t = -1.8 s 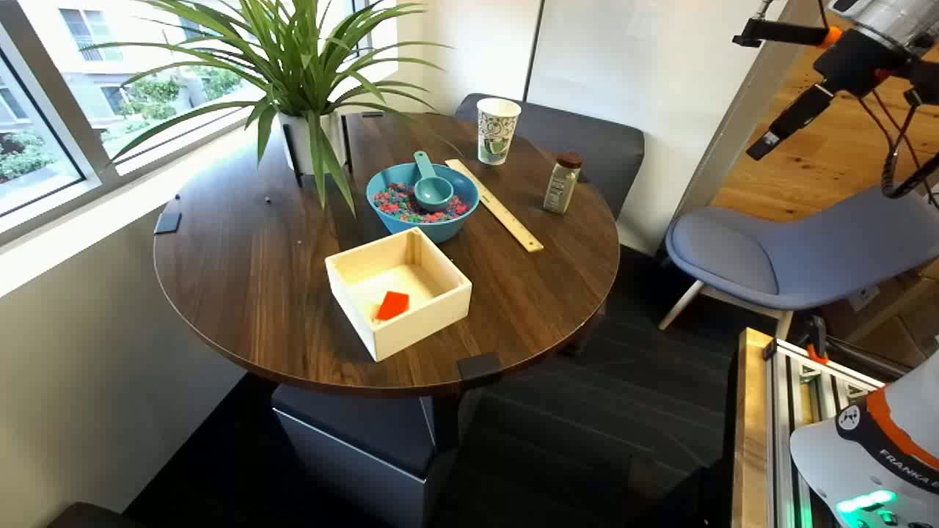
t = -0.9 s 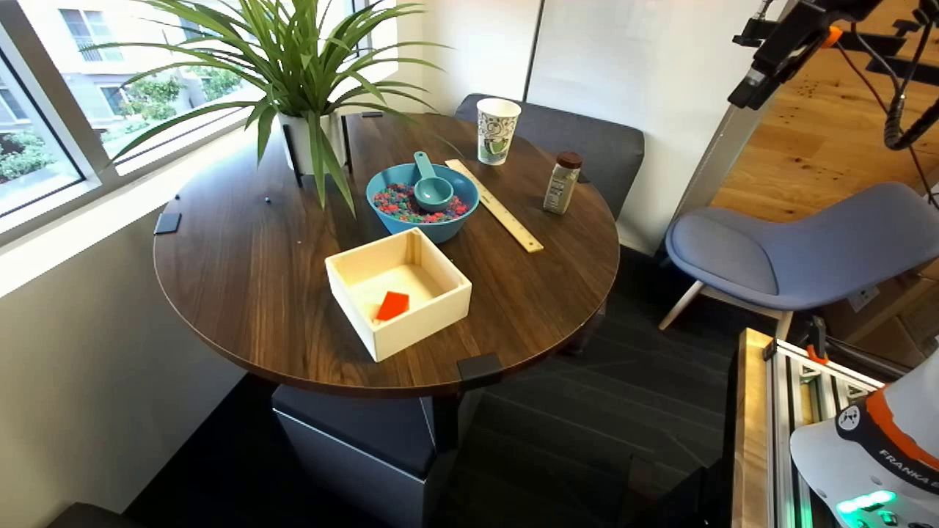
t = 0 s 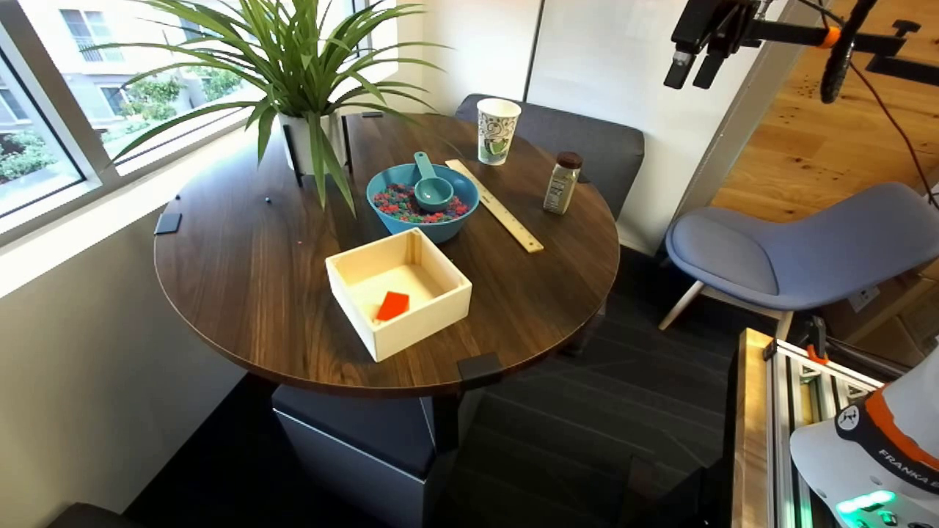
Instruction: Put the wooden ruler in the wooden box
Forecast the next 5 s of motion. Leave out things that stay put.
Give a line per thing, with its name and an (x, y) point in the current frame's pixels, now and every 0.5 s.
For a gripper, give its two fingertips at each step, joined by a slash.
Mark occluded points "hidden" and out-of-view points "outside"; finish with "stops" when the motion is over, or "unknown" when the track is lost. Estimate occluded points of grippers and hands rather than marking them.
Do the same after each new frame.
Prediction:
gripper: (700, 87)/(674, 87) (677, 116)/(644, 123) (614, 169)/(573, 173) (589, 200)/(544, 215) (567, 205)/(525, 216) (550, 213)/(513, 225) (562, 217)/(518, 229) (560, 218)/(515, 229) (543, 222)/(501, 233) (540, 223)/(500, 233) (534, 225)/(505, 233)

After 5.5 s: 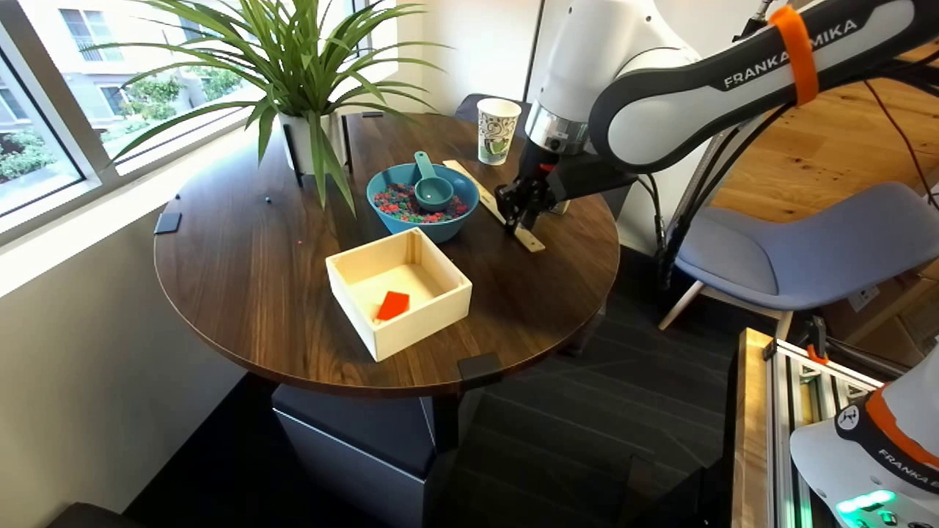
wooden ruler: (491, 202) (493, 152) (494, 101) (494, 54) (454, 74) (452, 75) (378, 105) (283, 142) (274, 160) (287, 172) (300, 184)
gripper: (526, 226)/(511, 231) (530, 203)/(514, 208) (540, 160)/(524, 162) (550, 101)/(539, 102) (541, 133)/(538, 142) (540, 133)/(537, 142) (493, 178)/(489, 194) (405, 213)/(395, 230) (366, 219)/(354, 235) (365, 216)/(353, 229) (379, 226)/(369, 239)

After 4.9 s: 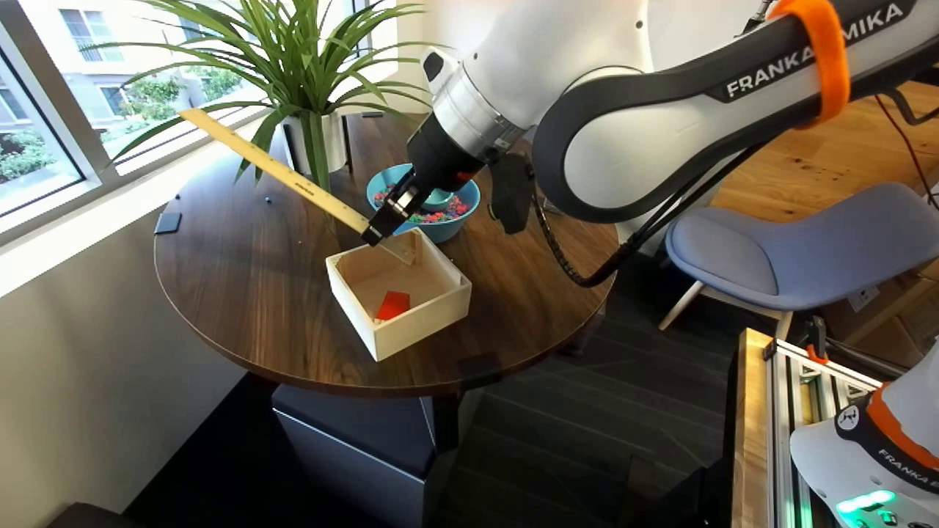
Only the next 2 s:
wooden ruler: (298, 183) (313, 189) (324, 200) (330, 226) (332, 248)
gripper: (380, 226)/(369, 239) (385, 230)/(376, 243) (407, 240)/(399, 253) (417, 257)/(411, 271) (431, 254)/(419, 282)

